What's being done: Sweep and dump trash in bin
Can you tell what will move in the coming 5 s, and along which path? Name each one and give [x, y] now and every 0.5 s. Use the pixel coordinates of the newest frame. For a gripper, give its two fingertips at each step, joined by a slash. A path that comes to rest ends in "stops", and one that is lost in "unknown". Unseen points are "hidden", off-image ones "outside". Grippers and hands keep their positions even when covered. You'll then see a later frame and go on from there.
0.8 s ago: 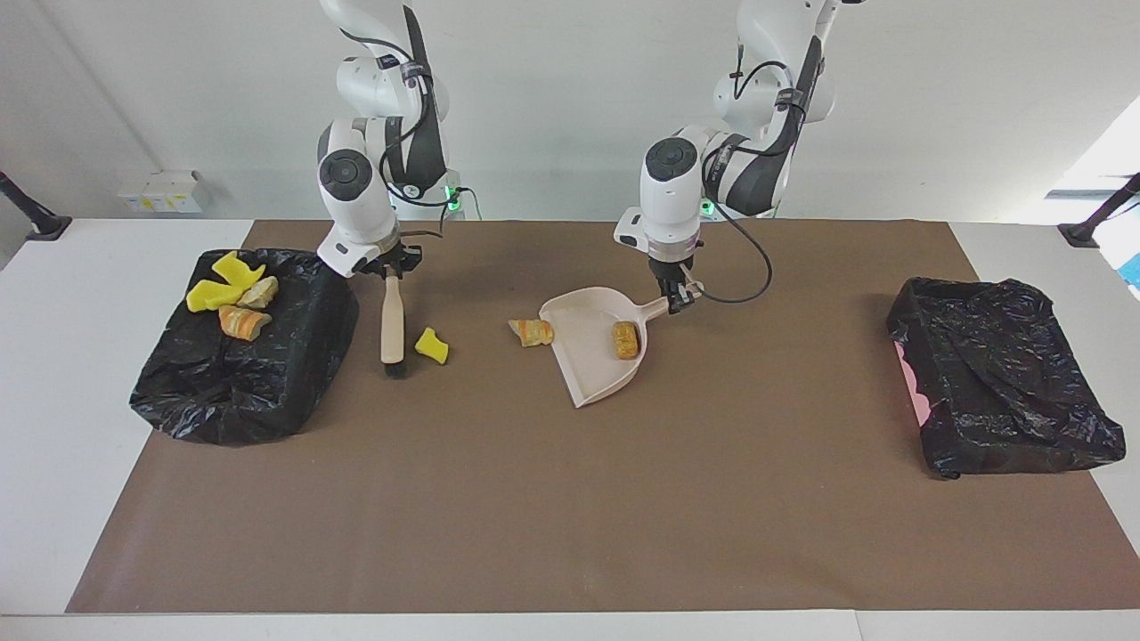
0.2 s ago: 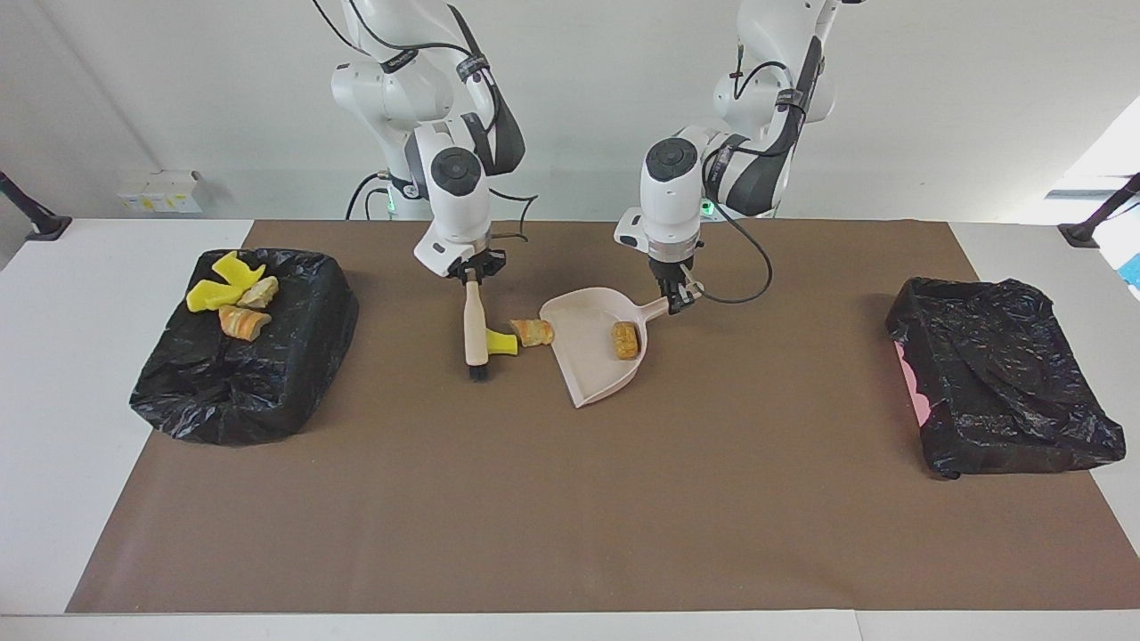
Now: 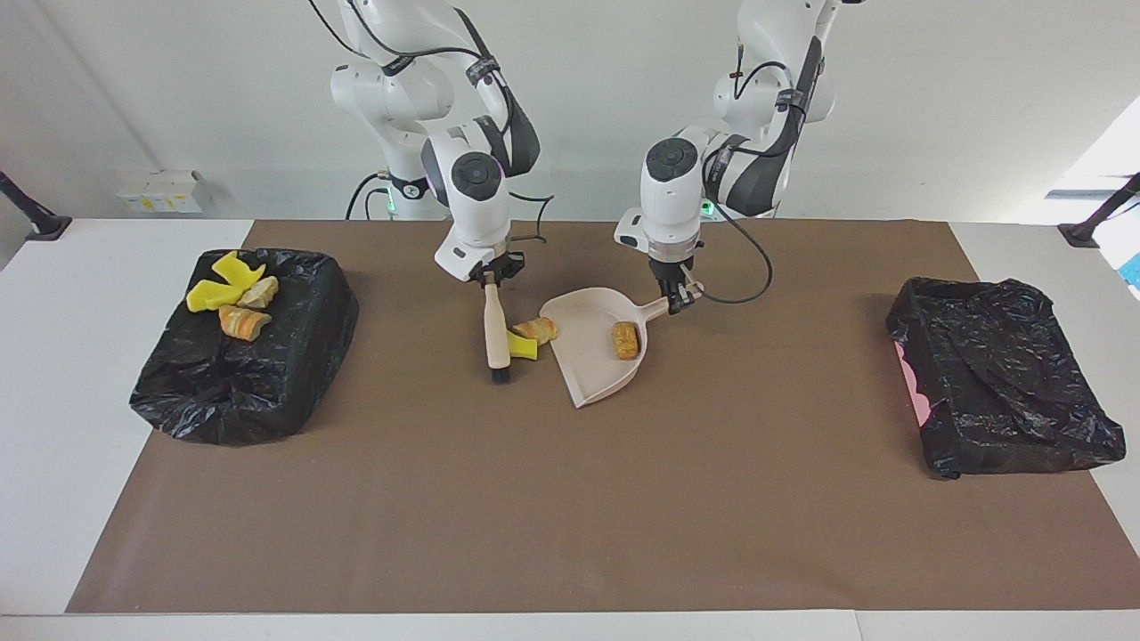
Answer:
beige hand brush: [497, 329] [548, 328] [534, 331] [521, 332] [539, 317] [586, 290] [609, 277] [617, 274] stops
beige dustpan: [597, 340] [597, 340] [602, 341] [626, 341] [718, 336] [846, 329] [982, 320] [1064, 318] [1094, 323] [1090, 313] [1028, 307]
yellow sponge piece: [520, 345] [576, 342] [589, 344] [615, 344] [704, 339] [835, 332] [970, 322] [1041, 324] [1042, 348] [1027, 367] hidden
croissant piece: [536, 329] [577, 318] [590, 318] [616, 317] [702, 311] [816, 304] [942, 296] [1020, 295] [1015, 313] [968, 339] hidden
brown bread piece: [625, 338] [625, 338] [630, 341] [653, 343] [745, 339] [877, 330] [1016, 316] [1088, 313] [1063, 329] [1003, 360] [992, 379]
robot's left gripper: [667, 301]/[673, 313] [667, 301]/[673, 313] [668, 303]/[674, 315] [694, 312]/[699, 324] [800, 303]/[806, 316] [935, 286]/[948, 298] [1074, 269]/[1091, 281] outside outside outside [1134, 221]/outside
robot's right gripper: [485, 286]/[497, 285] [534, 281]/[547, 279] [537, 280]/[549, 277] [503, 284]/[516, 282] [527, 268]/[540, 267] [575, 247]/[587, 247] [600, 240]/[612, 240] [597, 237]/[631, 237] [560, 226]/[609, 225] [512, 223]/[567, 212] [425, 214]/[485, 200]

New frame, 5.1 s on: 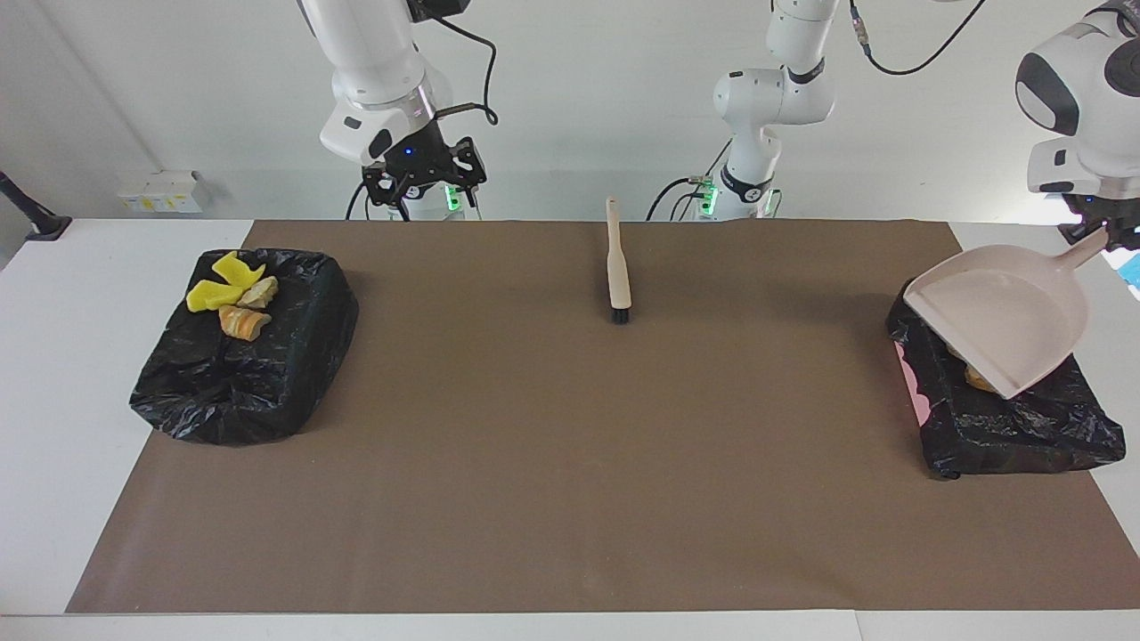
beige dustpan: [1005, 312] [883, 359] [781, 397] [679, 428] [640, 448] [634, 455] stops
robot's left gripper: [1099, 232]/[1118, 245] [933, 277]/[952, 286] [797, 309]/[815, 314] [677, 342]/[694, 344] [632, 362]/[649, 363] [622, 376]/[639, 377] [620, 378]/[647, 379] [670, 351]/[726, 351] [779, 280]/[843, 282] [846, 215]/[914, 217] [865, 199]/[933, 202]
robot's right gripper: [410, 217]/[470, 203] [370, 224]/[431, 208] [310, 229]/[371, 216] [255, 229]/[318, 218] [254, 223]/[316, 221] [254, 221]/[316, 219] [252, 228]/[316, 225] stops

